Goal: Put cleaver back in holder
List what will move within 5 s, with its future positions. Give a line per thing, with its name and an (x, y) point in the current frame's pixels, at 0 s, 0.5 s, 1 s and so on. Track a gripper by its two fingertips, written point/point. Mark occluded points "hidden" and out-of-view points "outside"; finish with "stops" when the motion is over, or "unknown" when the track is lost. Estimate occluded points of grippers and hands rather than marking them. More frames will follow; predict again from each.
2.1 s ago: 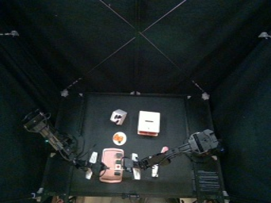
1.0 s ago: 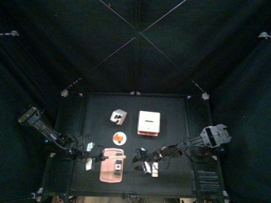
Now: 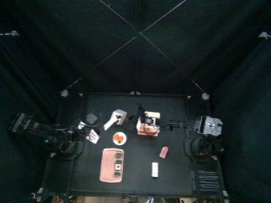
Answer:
toy cleaver: (109, 124) (106, 120) (107, 119) (109, 118) (109, 118) (109, 118) stops
robot's left gripper: (100, 132)/(103, 134) (98, 125)/(101, 127) (99, 124)/(102, 126) (102, 124)/(105, 126) (101, 124)/(104, 126) (101, 124)/(104, 126) (102, 123)/(104, 125) (106, 122)/(108, 124) (105, 121)/(108, 123) (109, 119)/(111, 121) (110, 116)/(117, 121)
robot's right gripper: (127, 121)/(128, 120) (124, 110)/(125, 109) (123, 110)/(123, 109) (123, 110)/(123, 110) (123, 111)/(123, 110) (123, 111)/(123, 110) (122, 113)/(123, 112) stops

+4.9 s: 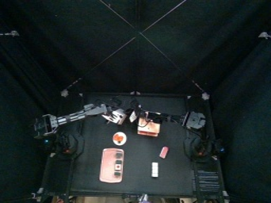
robot's left gripper: (110, 116)/(116, 121) (110, 115)/(117, 120) (109, 113)/(116, 119) (102, 118)/(108, 123) (99, 120)/(105, 125) (95, 119)/(101, 125) (96, 118)/(102, 123) (99, 117)/(104, 121) (104, 116)/(108, 120) (107, 118)/(111, 121) (107, 118)/(112, 122)

